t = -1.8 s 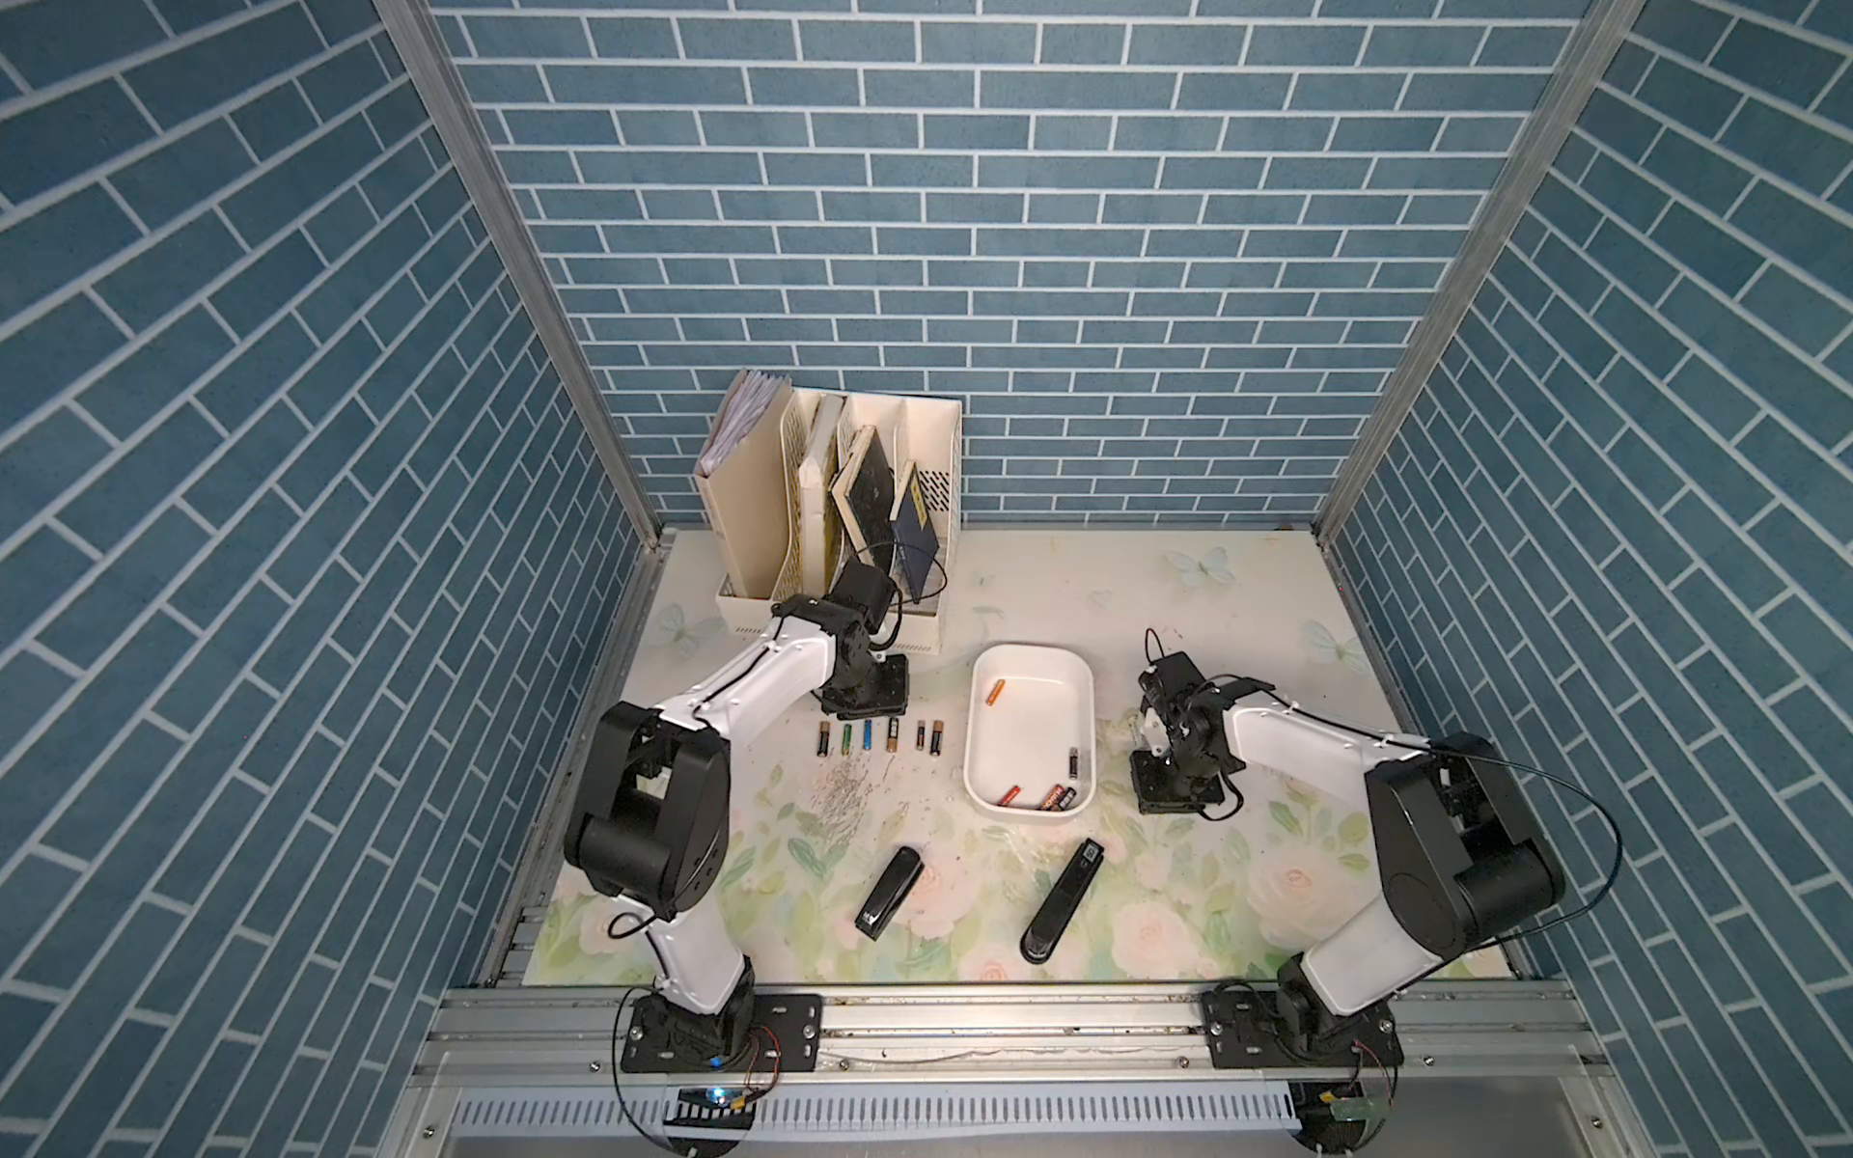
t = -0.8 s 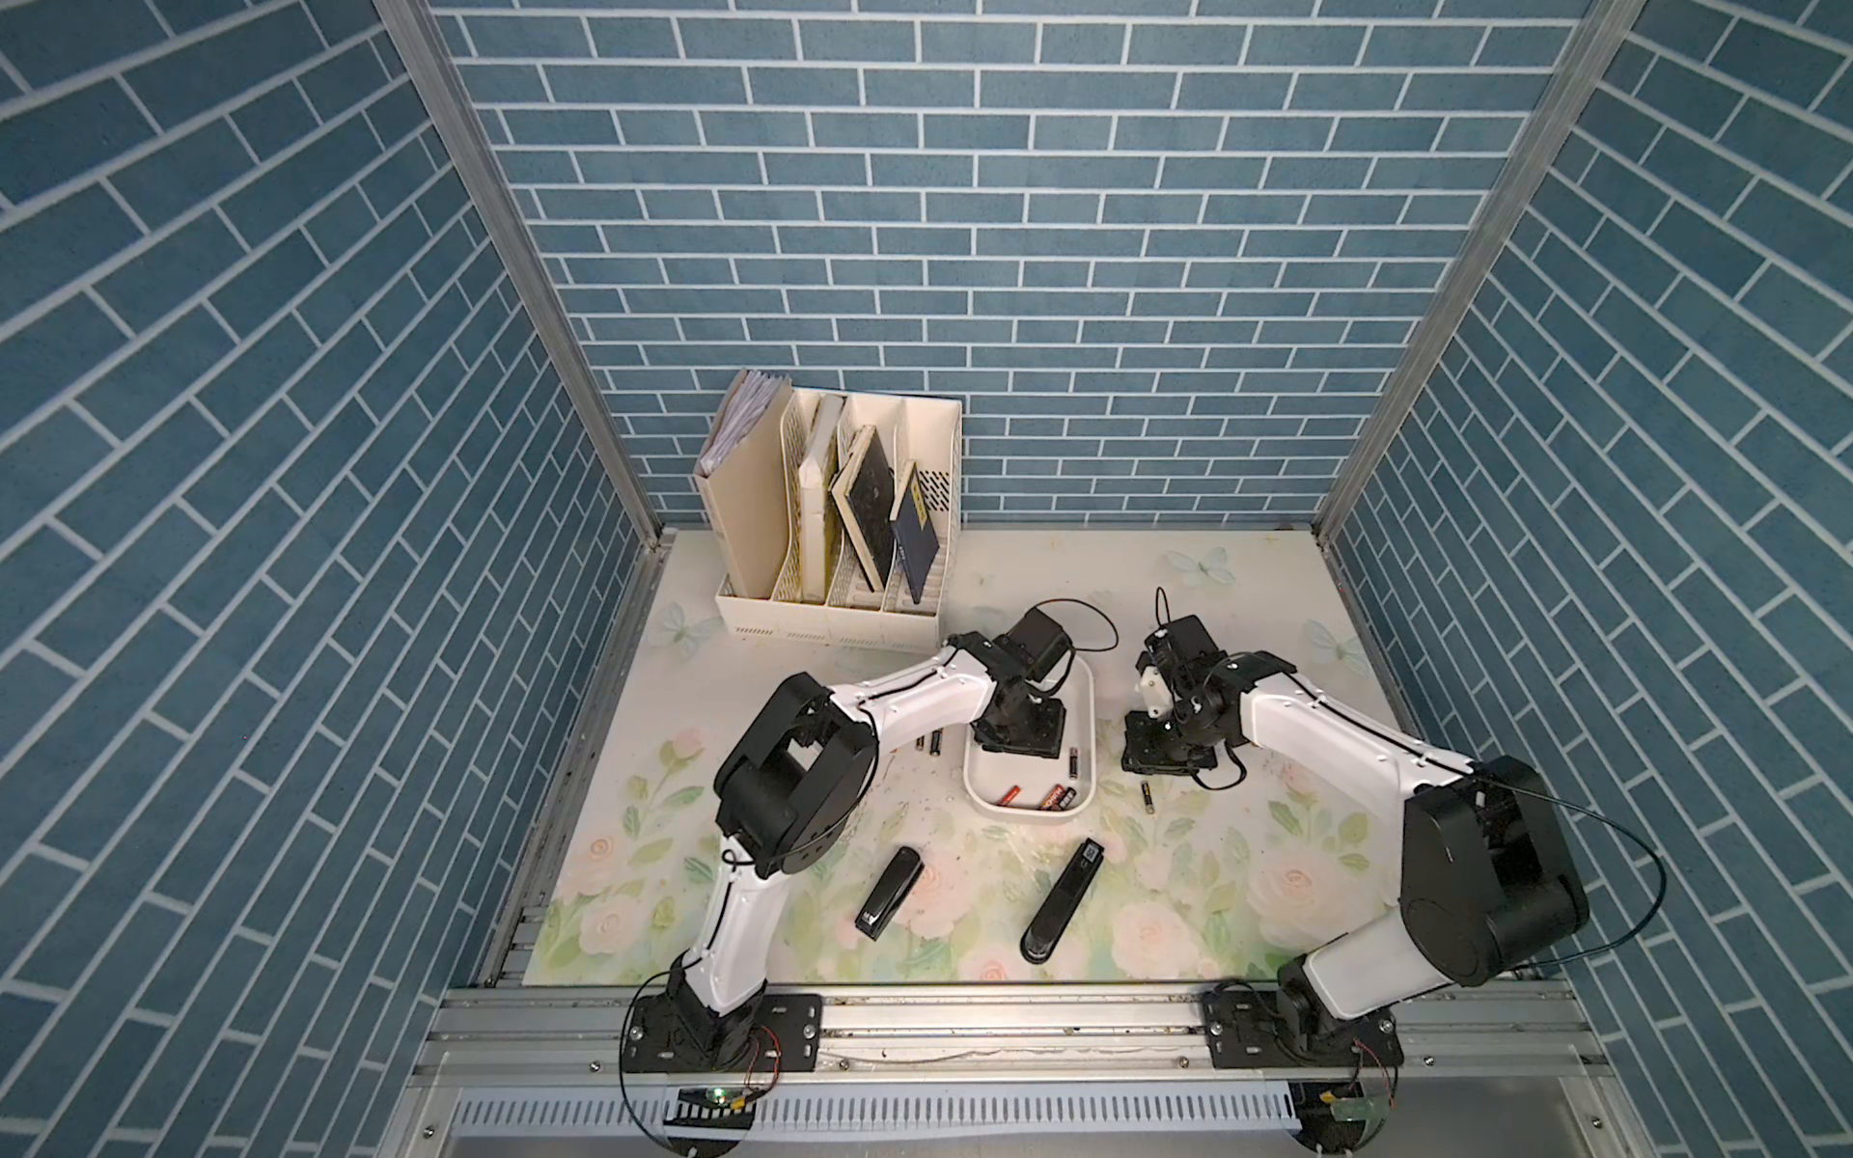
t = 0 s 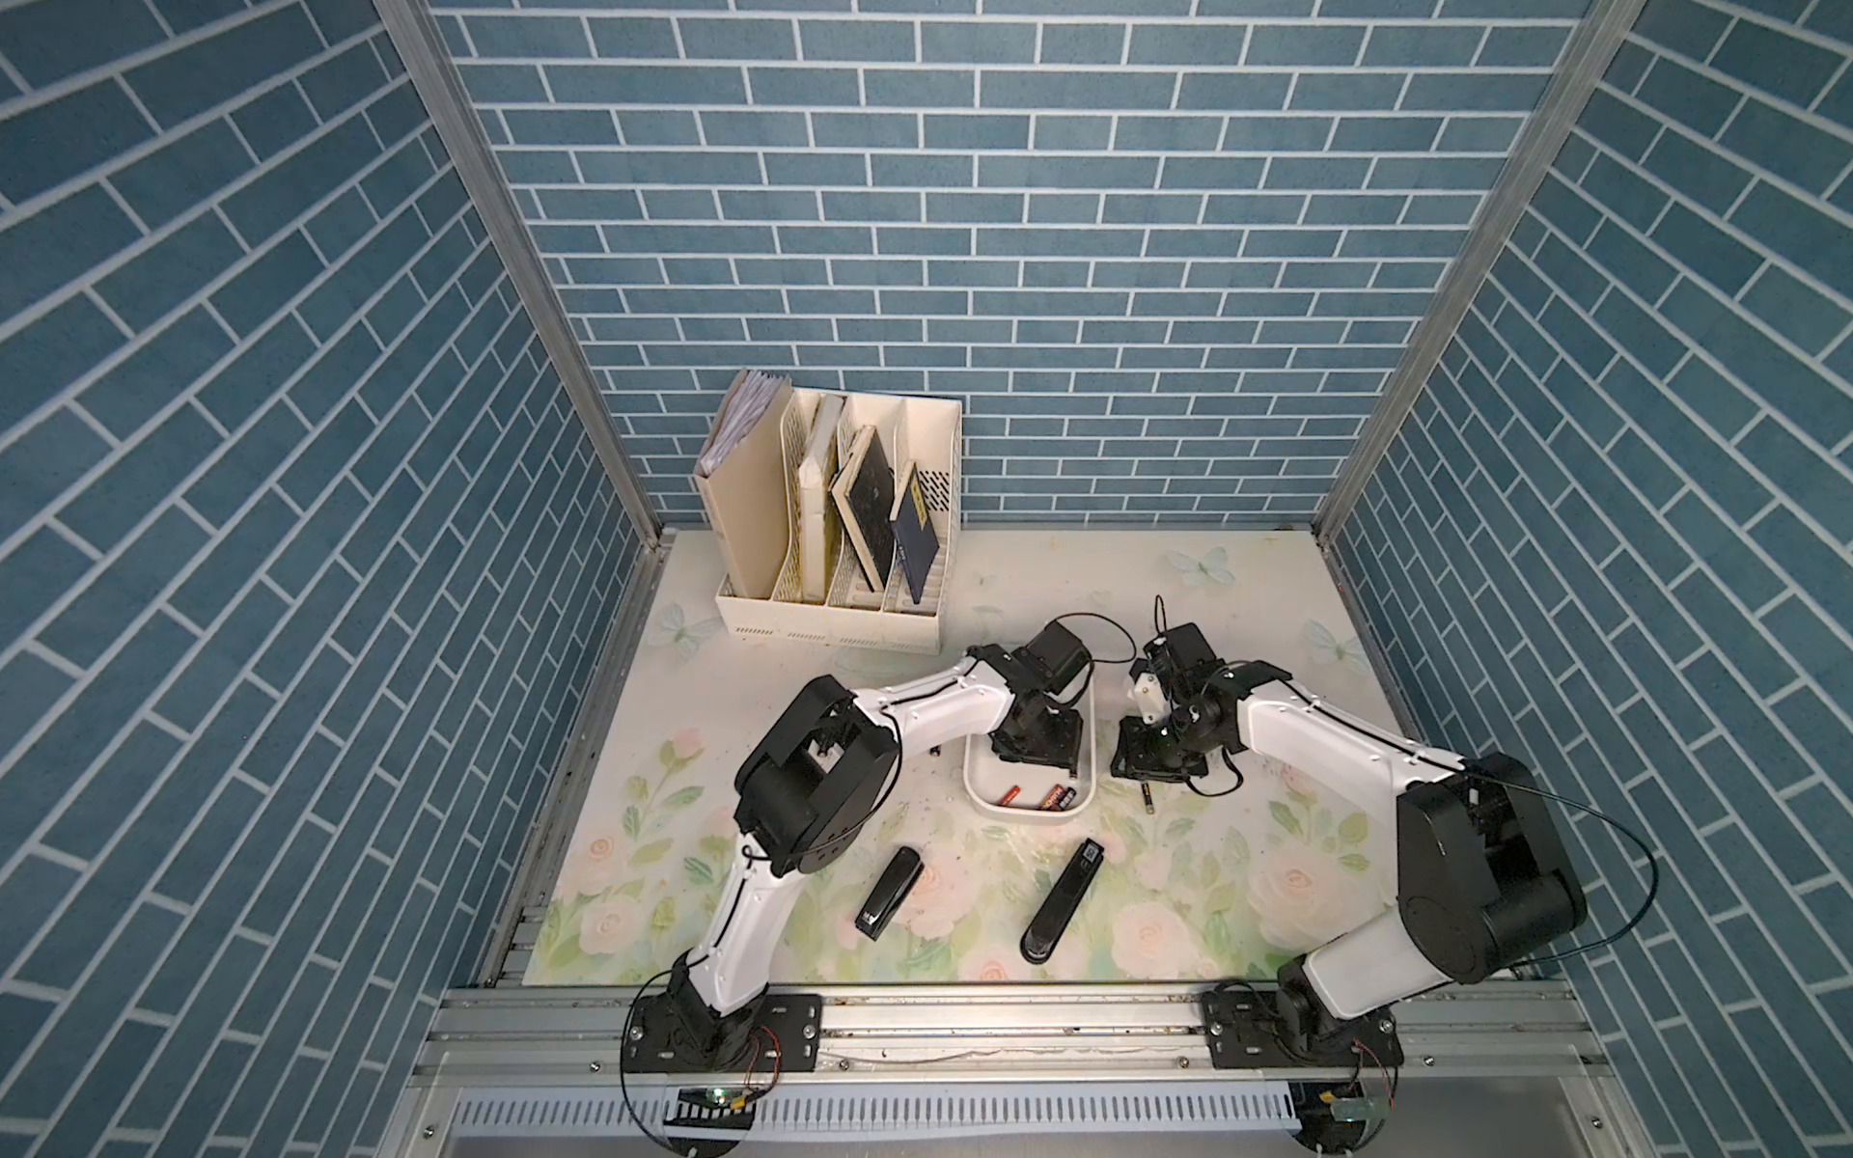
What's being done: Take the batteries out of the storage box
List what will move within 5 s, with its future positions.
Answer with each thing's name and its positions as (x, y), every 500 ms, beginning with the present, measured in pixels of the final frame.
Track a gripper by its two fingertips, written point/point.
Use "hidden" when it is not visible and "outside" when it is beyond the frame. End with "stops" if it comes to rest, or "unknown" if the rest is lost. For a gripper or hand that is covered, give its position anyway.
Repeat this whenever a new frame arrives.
orange battery: hidden hidden hidden (999, 686) (1016, 677) (1012, 677) (1007, 677) (1012, 674) (1014, 661) (1002, 648) (1007, 677)
thin red battery: (1007, 793) (1007, 793) (1007, 793) (1010, 793) (1031, 776) (1020, 751) (1008, 727) (1023, 696) (1054, 672) hidden (1023, 692)
thick red battery: (1051, 796) (1051, 796) (1051, 796) (1051, 796) (1071, 773) (1048, 738) (1024, 704) (1041, 687) (1086, 692) hidden (999, 695)
black and copper battery: (1065, 799) (1065, 799) (1065, 799) (1065, 799) (1086, 776) (1060, 739) (1034, 702) (1036, 678) (1063, 675) hidden (1026, 692)
small black battery: (1071, 764) (1071, 764) (1071, 764) (1074, 764) (1097, 744) (1071, 720) (1044, 695) (1046, 677) (1074, 672) hidden (1041, 695)
robot's left gripper: (1039, 756)/(1076, 761) (977, 689)/(1028, 691) (951, 750)/(985, 751) (974, 756)/(977, 756) (991, 742)/(995, 741) (1008, 766)/(1012, 764) (976, 693)/(980, 693) (962, 719)/(967, 719) (973, 724)/(977, 723) (979, 740)/(983, 739) (975, 745)/(988, 744)
robot's right gripper: (1114, 771)/(1134, 773) (1113, 765)/(1133, 767) (1113, 765)/(1133, 767) (1114, 766)/(1134, 768) (1131, 717)/(1151, 721) (1159, 695)/(1179, 699) stops

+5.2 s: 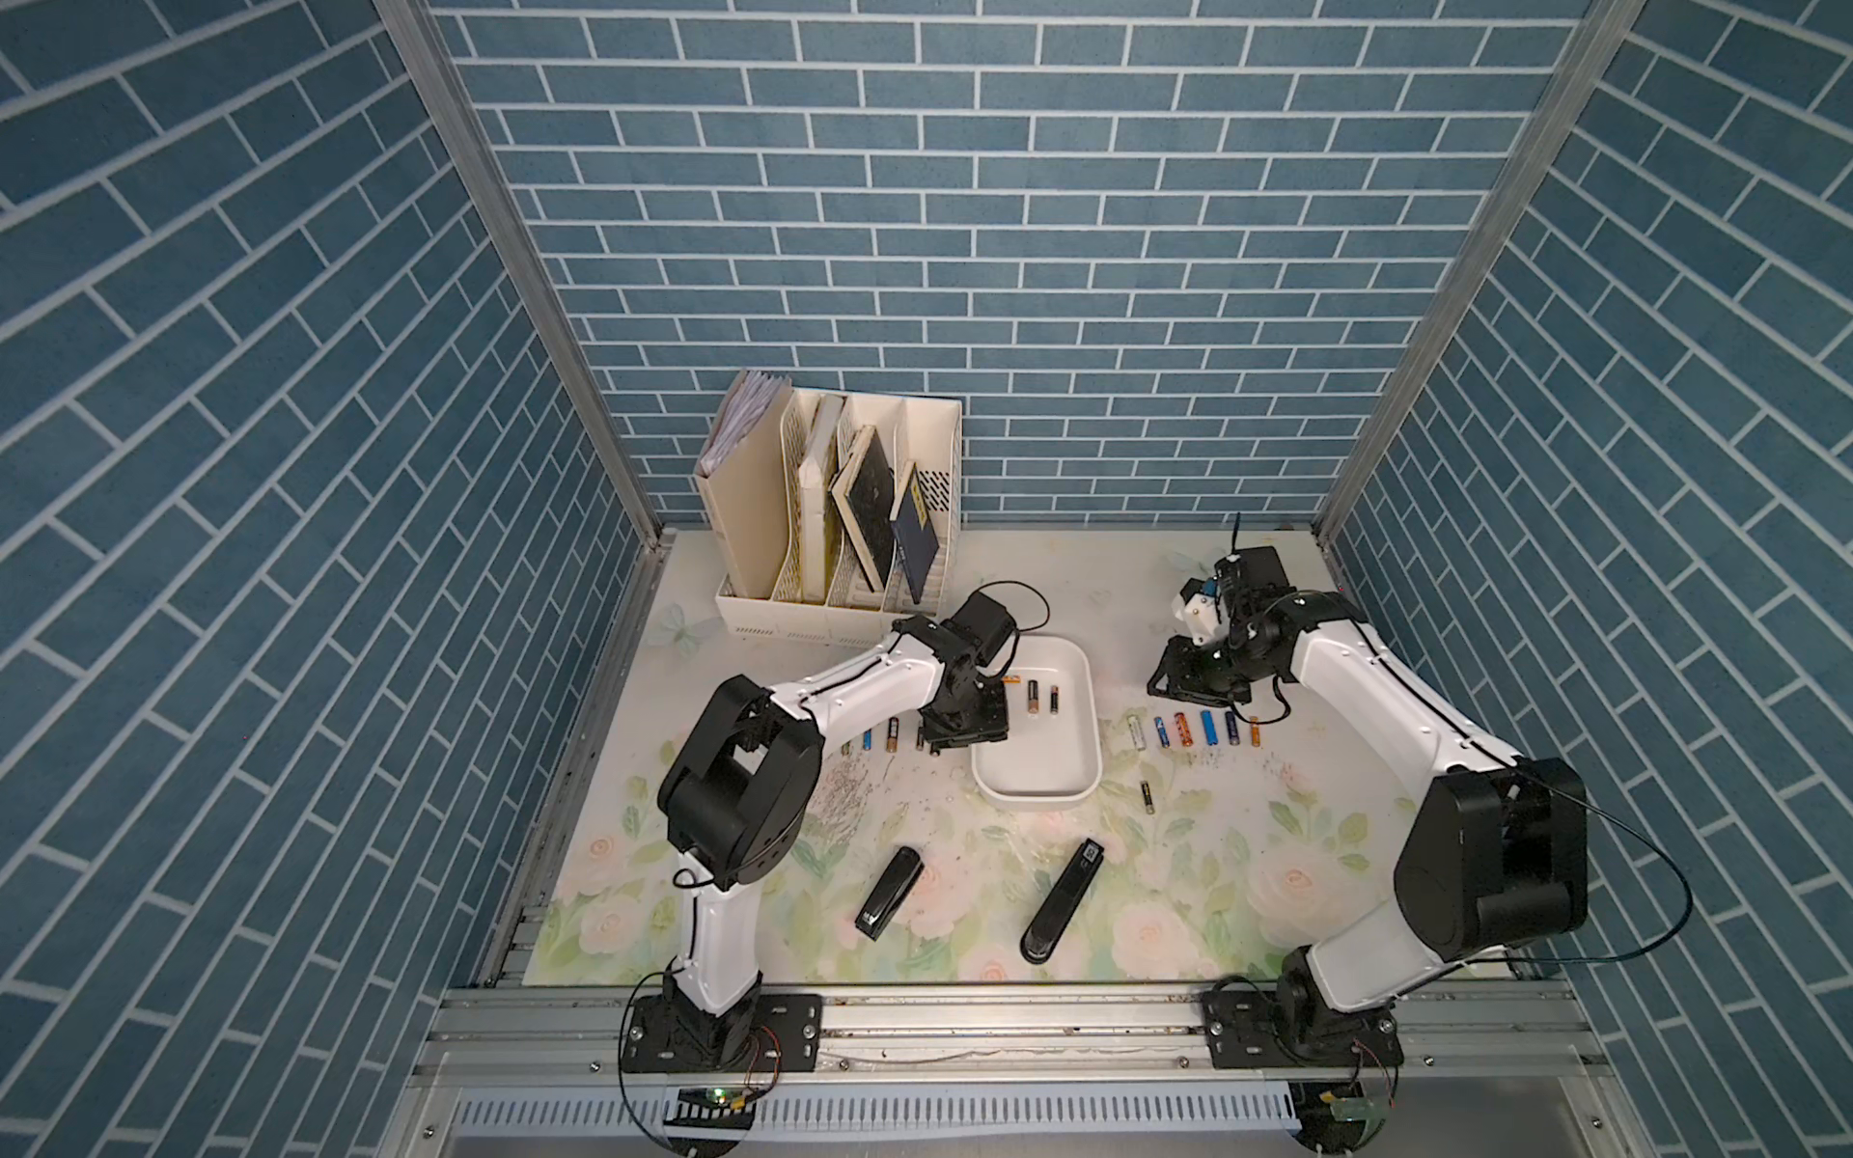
thin red battery: (1034, 695) (999, 724) (999, 724) (999, 724) (999, 724) (1009, 727) (1017, 724) (1033, 711) (1081, 706) (1152, 748) (1174, 791)
robot's left gripper: (969, 742)/(999, 738) (935, 693)/(974, 685) (872, 727)/(910, 718) (857, 733)/(896, 724) (859, 731)/(898, 722) (858, 737)/(898, 728) stops
robot's right gripper: (1151, 689)/(1170, 693) (1069, 696)/(1088, 696) (1005, 718)/(1026, 717) (987, 715)/(1009, 713) (993, 717)/(1013, 713) (1003, 726)/(1016, 723) (1002, 732)/(1009, 731) (1011, 728)/(1018, 727) (1061, 688)/(1068, 687) (1147, 747)/(1155, 748) (1172, 785)/(1181, 785)

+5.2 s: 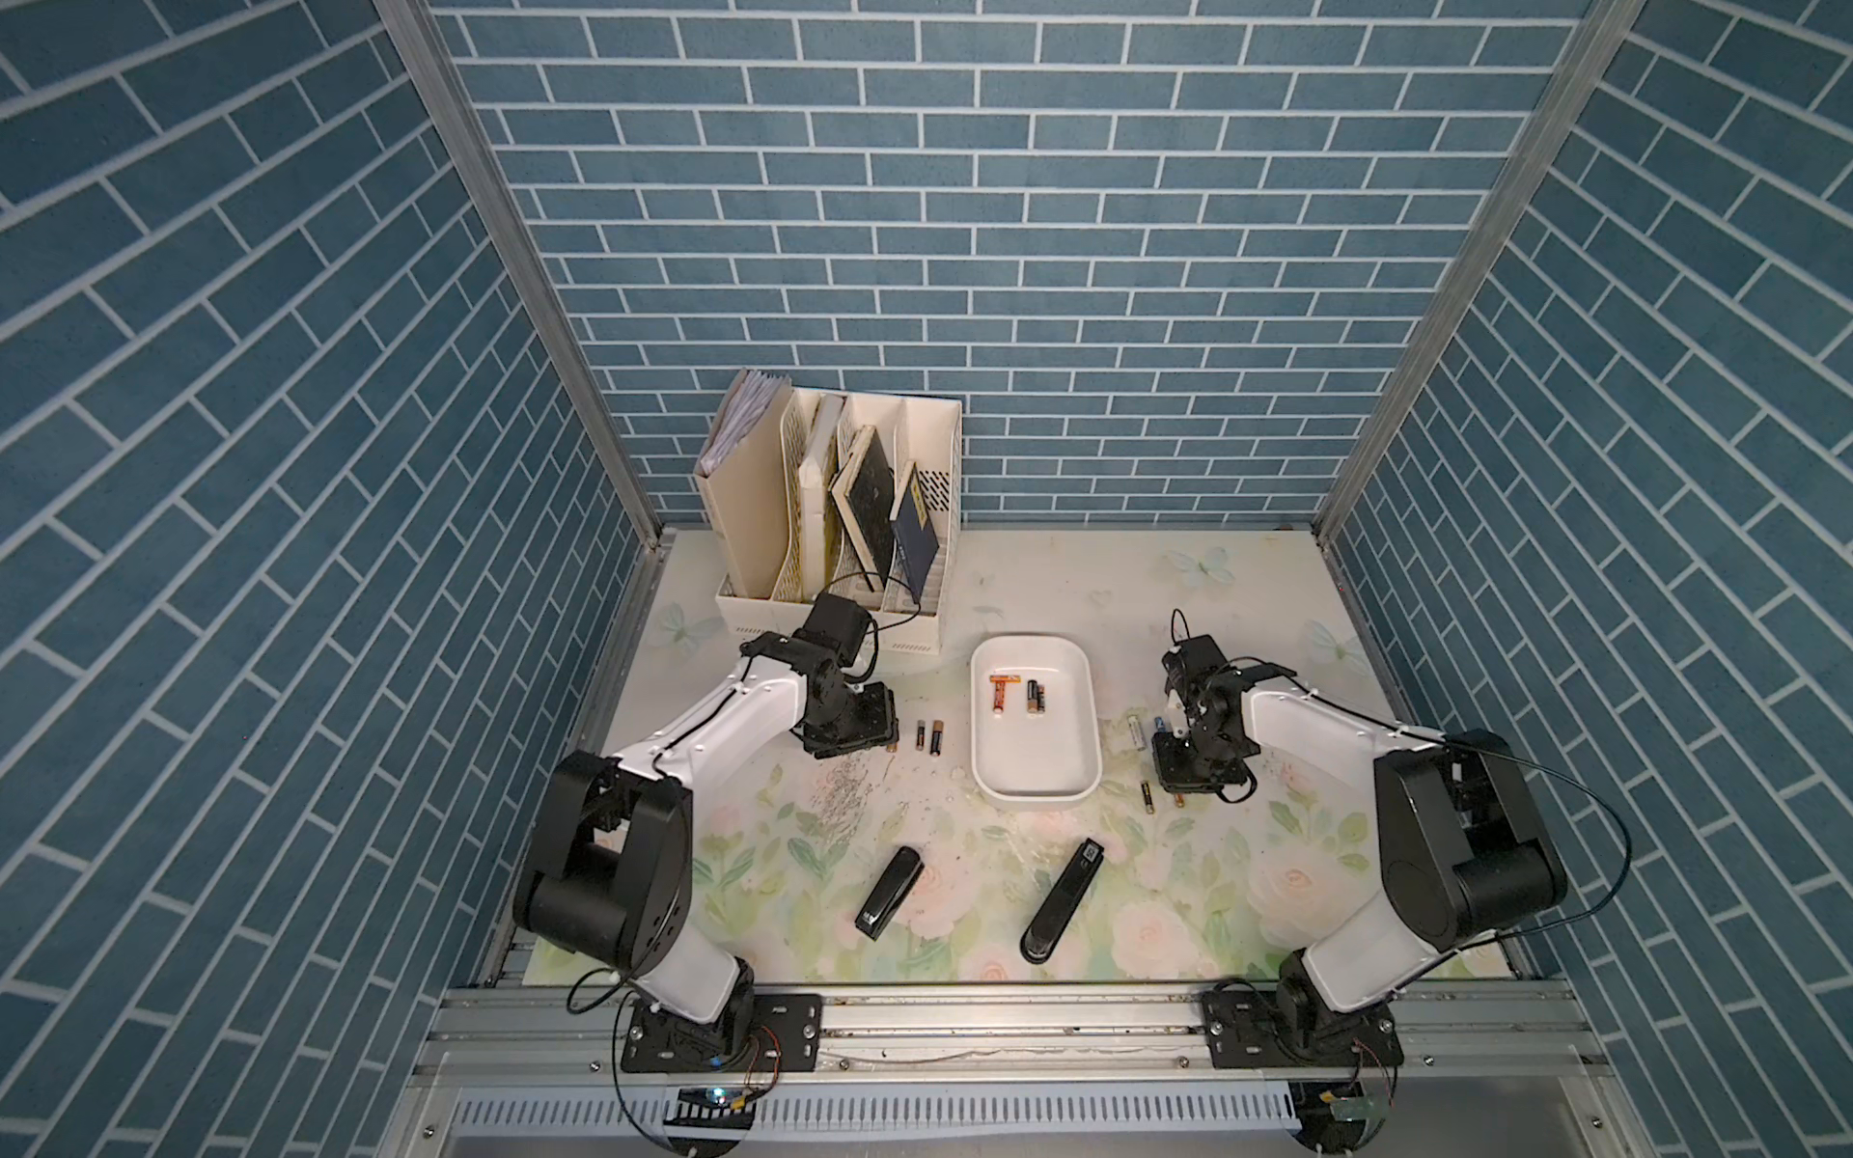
robot's left gripper: (857, 746)/(897, 737) (857, 746)/(897, 737) (855, 732)/(896, 724) (928, 671)/(972, 671) (993, 681)/(1019, 685) (989, 694)/(1012, 698) (1001, 703)/(1015, 705) (1012, 705)/(1024, 706) (1014, 693)/(1026, 694) (1004, 678)/(1030, 679) (992, 713)/(1015, 716)
robot's right gripper: (1172, 788)/(1181, 787) (1169, 793)/(1181, 793) (1165, 781)/(1182, 781) (1153, 722)/(1173, 722) (1154, 701)/(1172, 701) (1158, 703)/(1177, 703) (1153, 698)/(1170, 699) (1141, 690)/(1158, 691) stops

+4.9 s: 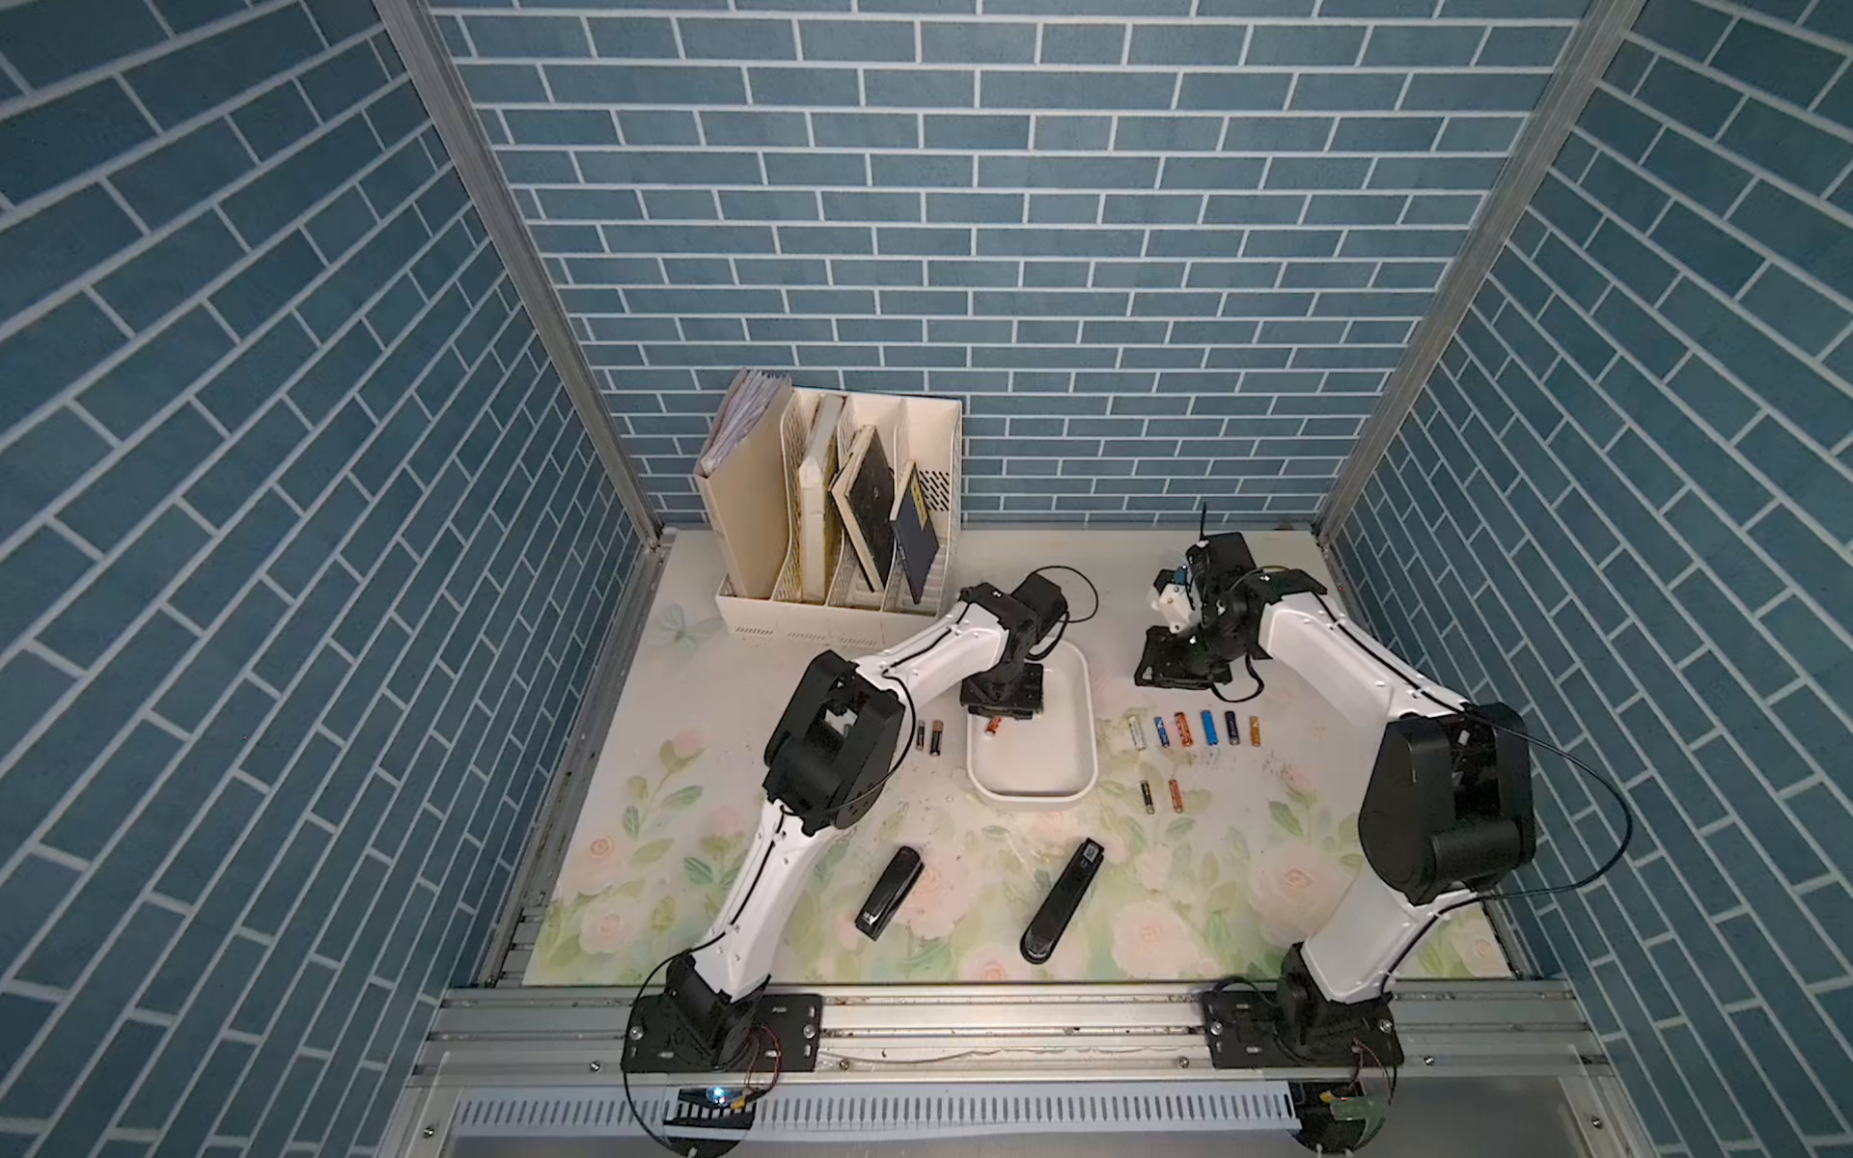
thick red battery: (996, 718) (999, 718) (1007, 718) (974, 679) (925, 746) (933, 775) stops
robot's left gripper: (991, 713)/(1017, 715) (997, 721)/(1008, 722) (1006, 717)/(1015, 718) (989, 661)/(1000, 661) (912, 751)/(923, 750) (931, 776)/(941, 775) (933, 785)/(943, 784) (931, 791)/(941, 791) (931, 791)/(945, 790) stops

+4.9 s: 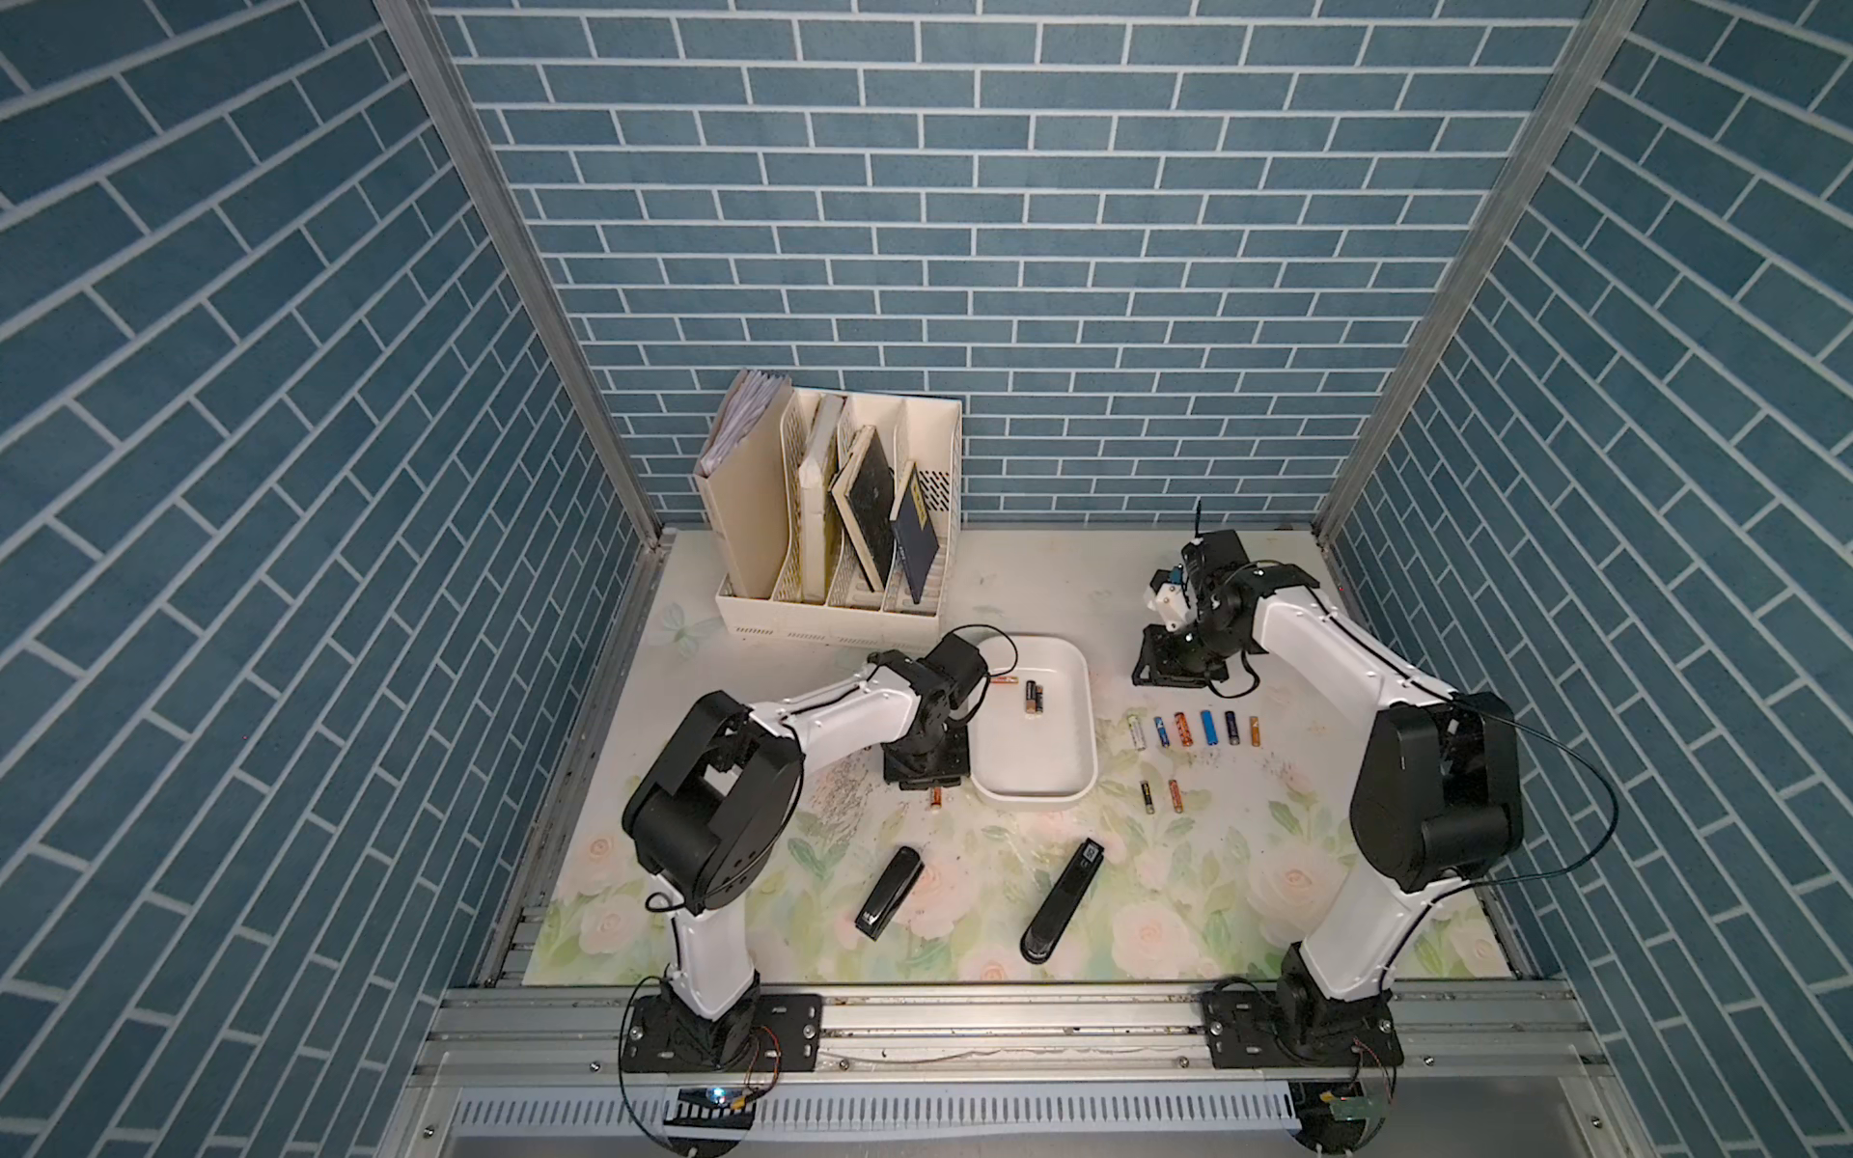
black and copper battery: (1031, 695) (1031, 695) (1031, 695) (1031, 695) (1031, 695) (1031, 695) (1031, 695) (1031, 695) (1032, 690) (1051, 691) (1138, 718)
robot's left gripper: (928, 786)/(949, 785) (941, 746)/(963, 744) (956, 694)/(979, 692) (962, 692)/(986, 689) (975, 690)/(998, 688) (971, 707)/(995, 705) (973, 705)/(997, 703) (969, 703)/(992, 701) (961, 705)/(984, 704) stops
robot's right gripper: (1134, 681)/(1151, 682) (1120, 651)/(1137, 651) (1052, 639)/(1069, 636) (1050, 657)/(1067, 655) (1041, 653)/(1057, 650) (1019, 688)/(1033, 685) (1021, 698)/(1034, 695) (1023, 701)/(1033, 699) (1023, 702)/(1032, 700) (1027, 680)/(1036, 678) (1112, 699)/(1121, 698)

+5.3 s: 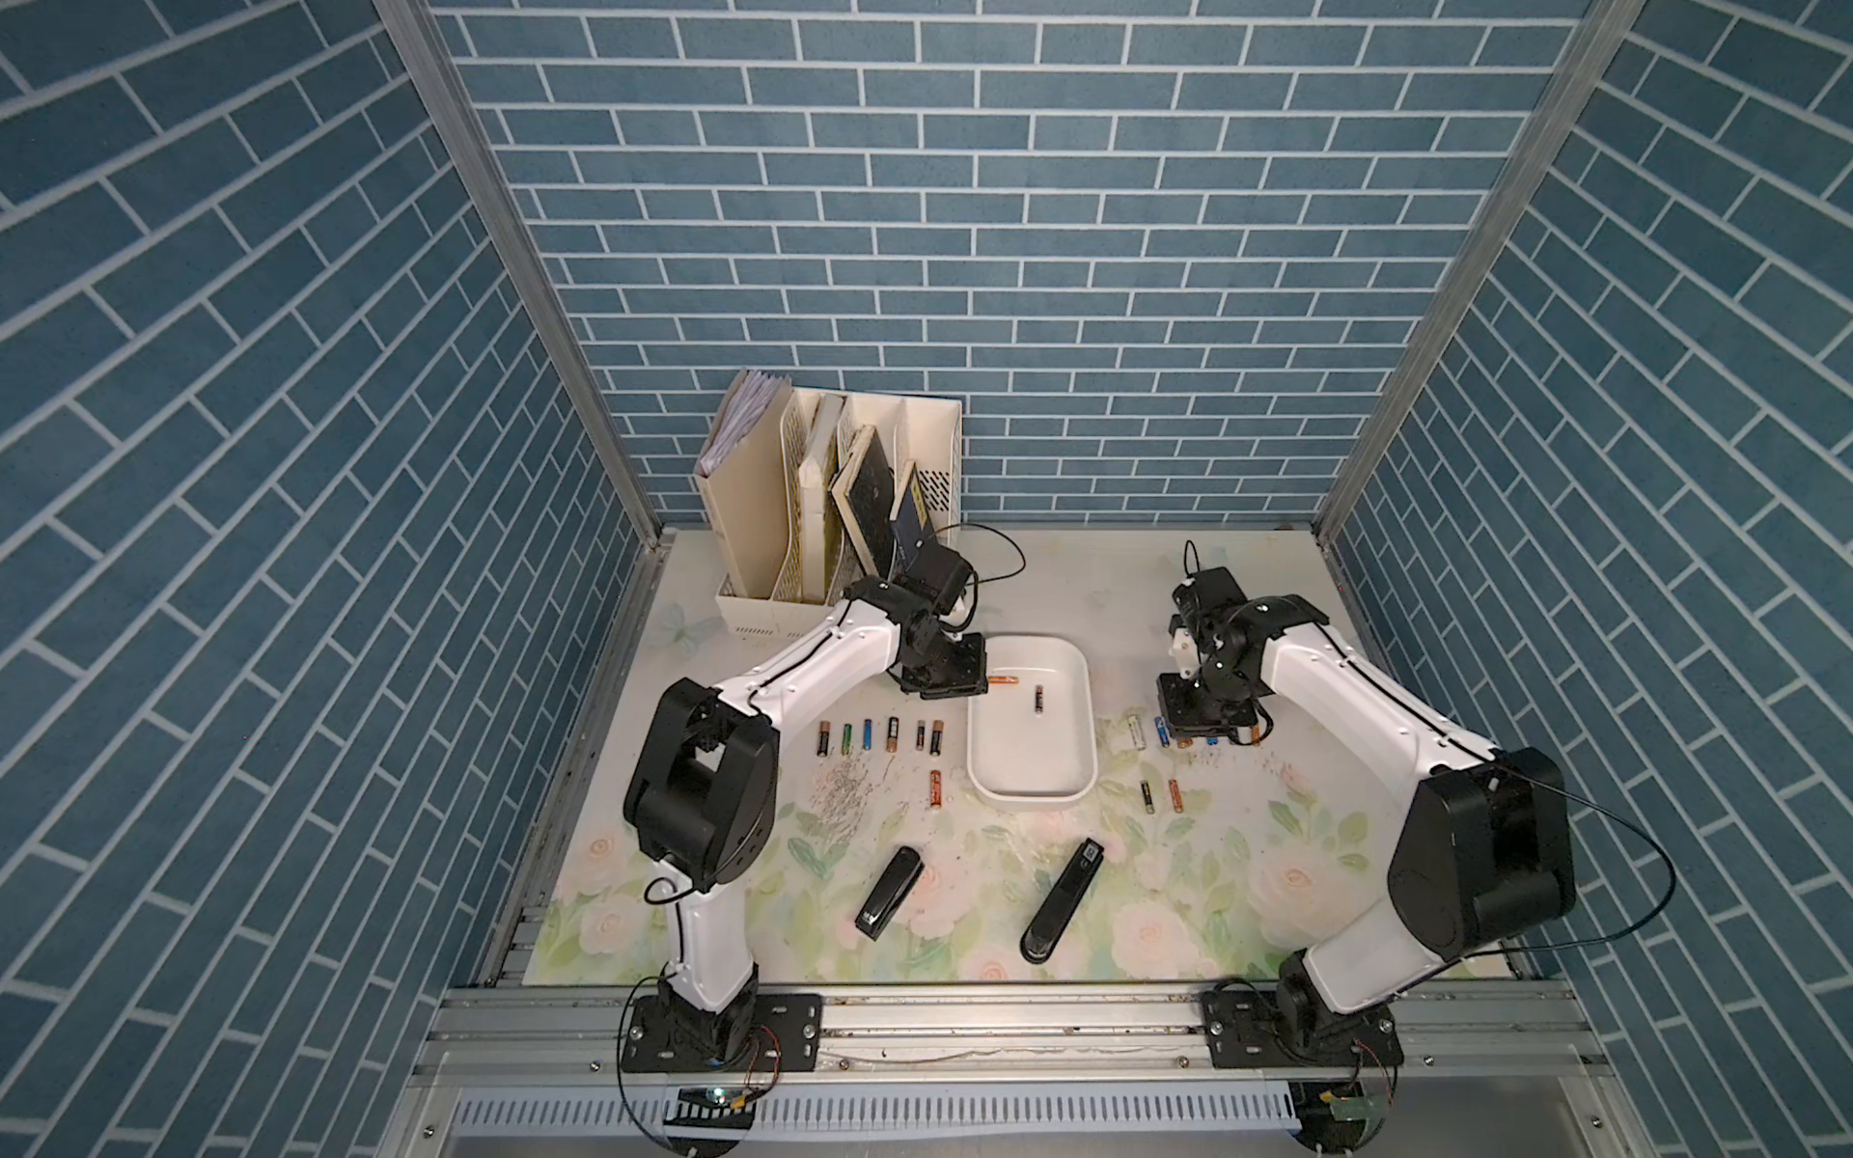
black and copper battery: (1184, 732) (1204, 789) stops
robot's left gripper: (964, 691)/(986, 689) (966, 691)/(988, 689) (966, 692)/(988, 689) (967, 694)/(989, 692) (968, 691)/(990, 689) (971, 682)/(993, 680) (970, 678)/(996, 675) (979, 622)/(1011, 620) (1001, 643)/(1032, 646) (1007, 666)/(1038, 670) (1019, 686)/(1043, 689)
robot's right gripper: (1172, 732)/(1182, 732) (1198, 789)/(1209, 789) (1197, 798)/(1207, 797) (1195, 802)/(1205, 802) (1195, 803)/(1207, 802) (1193, 803)/(1210, 802) (1193, 797)/(1210, 796) (1184, 737)/(1202, 737) (1174, 706)/(1193, 706) stops

